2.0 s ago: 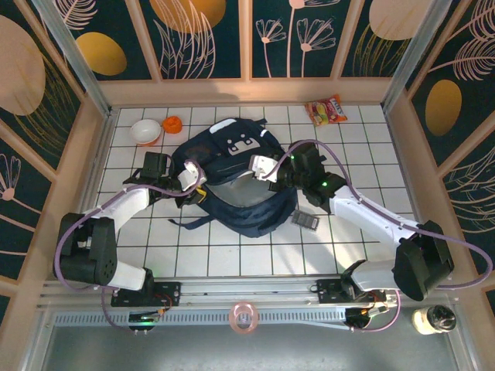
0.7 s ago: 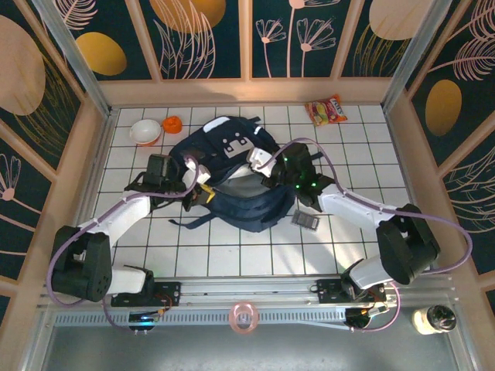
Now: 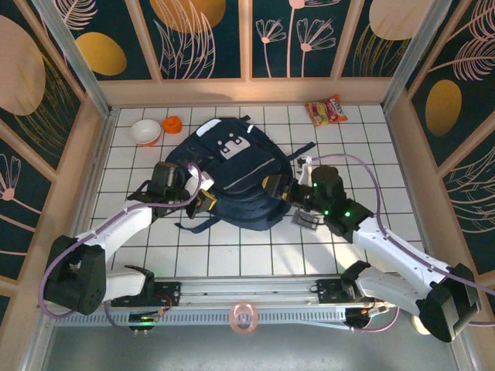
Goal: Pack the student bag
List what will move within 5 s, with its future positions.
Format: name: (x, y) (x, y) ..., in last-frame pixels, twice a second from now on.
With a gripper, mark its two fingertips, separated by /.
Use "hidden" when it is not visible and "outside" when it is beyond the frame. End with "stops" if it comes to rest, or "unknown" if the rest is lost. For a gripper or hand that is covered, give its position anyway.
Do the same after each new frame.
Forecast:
robot's left gripper: (213, 200)/(213, 200) (214, 201)/(214, 201) (233, 213)/(234, 216) (213, 182)/(224, 203) (219, 184)/(225, 206) (228, 188)/(228, 188) (230, 186)/(230, 186) (232, 186)/(232, 187) (233, 185)/(233, 185) (228, 186)/(228, 186) (202, 176)/(213, 179)
robot's right gripper: (264, 182)/(274, 187) (258, 193)/(263, 201) (257, 196)/(258, 197) (266, 187)/(267, 188) (267, 186)/(268, 186) (273, 176)/(278, 178) (254, 192)/(264, 194) (244, 191)/(254, 192) (252, 188)/(253, 188) (271, 187)/(271, 187) (269, 196)/(269, 196)

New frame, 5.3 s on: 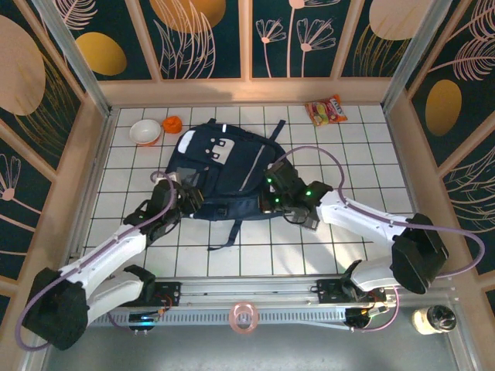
navy blue backpack: (229, 172) (233, 171) (237, 170) (241, 169) (235, 169) (230, 169) stops
robot's left gripper: (187, 199)/(197, 195) (191, 185)/(201, 178) (207, 177)/(217, 168) (227, 200)/(235, 189) (226, 186)/(226, 186) (202, 181)/(202, 181) (179, 164)/(194, 160) (227, 183)/(232, 202) (233, 189)/(234, 195) (230, 191)/(230, 191) (229, 190)/(229, 190)
robot's right gripper: (262, 202)/(262, 202) (245, 214)/(245, 214) (241, 210)/(241, 210) (241, 210)/(241, 210) (259, 200)/(259, 200) (262, 200)/(262, 200) (245, 204)/(245, 204) (246, 203)/(246, 203) (247, 202)/(247, 202) (270, 189)/(270, 189) (277, 177)/(277, 177)

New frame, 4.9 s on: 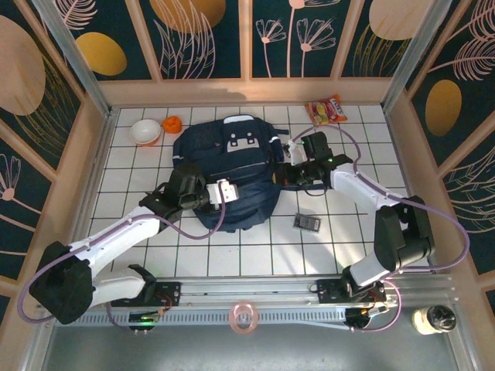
navy blue backpack: (228, 171) (230, 171) (229, 177) (228, 181) (227, 183) stops
robot's left gripper: (229, 190)/(229, 190) (227, 185)/(230, 199) (245, 187)/(250, 205) (239, 198)/(239, 198) (238, 200)/(238, 200) (238, 200)/(239, 200) (238, 202)/(238, 202) stops
robot's right gripper: (276, 179)/(276, 179) (280, 177)/(280, 177) (264, 194)/(264, 194) (274, 189)/(279, 188) (271, 195)/(278, 190) (263, 199)/(269, 191) (274, 187)/(274, 187) (269, 203)/(277, 188) (262, 203)/(267, 189) (261, 198)/(264, 190) (264, 194)/(264, 194)

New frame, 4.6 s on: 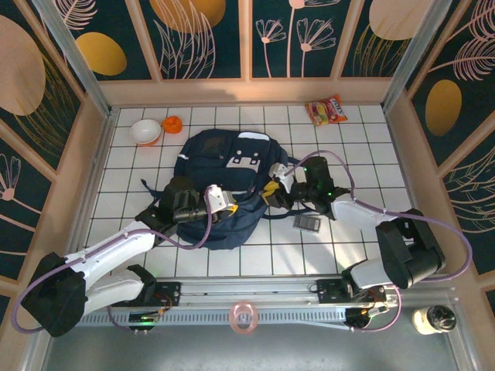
robot's left gripper: (236, 204)/(236, 204) (236, 202)/(236, 203) (235, 205)/(236, 205) (227, 193)/(232, 211) (221, 194)/(224, 212) (222, 200)/(222, 200) (220, 198)/(220, 198) (220, 197)/(220, 197) stops
robot's right gripper: (262, 196)/(264, 190) (266, 193)/(266, 193) (276, 180)/(276, 180) (280, 176)/(284, 170) (265, 193)/(268, 184) (264, 197)/(267, 187) (259, 194)/(261, 184) (258, 193)/(259, 189) (259, 197)/(260, 190) (262, 191)/(264, 180) (259, 194)/(260, 190)

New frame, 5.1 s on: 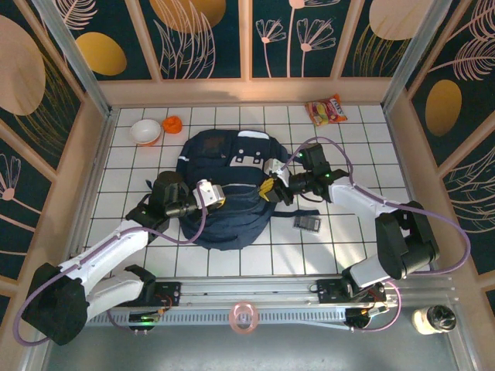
navy blue backpack: (229, 187) (229, 187) (230, 187) (232, 188) (233, 185) (232, 183) (231, 181) (232, 178) (231, 176) (228, 176) (227, 178)
robot's left gripper: (223, 196)/(223, 196) (223, 194)/(223, 194) (224, 195)/(224, 195) (224, 194)/(224, 194) (222, 191)/(222, 191) (220, 187)/(220, 187) (222, 189)/(222, 189) (222, 190)/(222, 190) (206, 167)/(216, 181) (224, 186)/(235, 198) (223, 185)/(237, 194)
robot's right gripper: (260, 194)/(260, 192) (259, 194)/(259, 193) (258, 199)/(259, 197) (259, 202)/(260, 200) (258, 201)/(258, 201) (249, 193)/(254, 190) (257, 173)/(264, 179) (257, 179)/(257, 179) (252, 175)/(252, 176) (243, 178)/(243, 178) (243, 180)/(243, 180)

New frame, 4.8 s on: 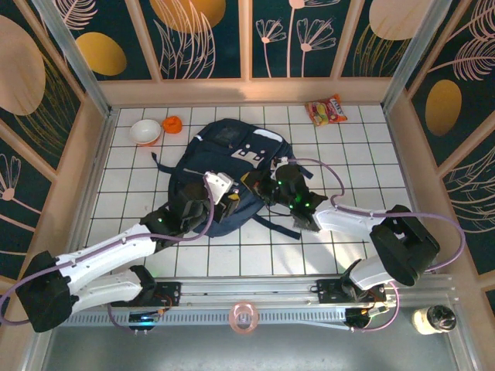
robot's left gripper: (222, 185)/(235, 195) (228, 191)/(231, 193) (225, 198)/(226, 199) (227, 200)/(227, 200) (228, 198)/(235, 204) (218, 191)/(231, 208) (220, 185)/(230, 205) (227, 184)/(232, 200) (233, 189)/(233, 189) stops
robot's right gripper: (243, 179)/(243, 179) (241, 179)/(241, 179) (239, 186)/(239, 186) (242, 186)/(242, 186) (246, 183)/(246, 183) (248, 174)/(248, 174) (248, 177)/(248, 177) (248, 178)/(248, 178) (262, 159)/(271, 159) (246, 183)/(256, 182) (244, 188)/(250, 188)

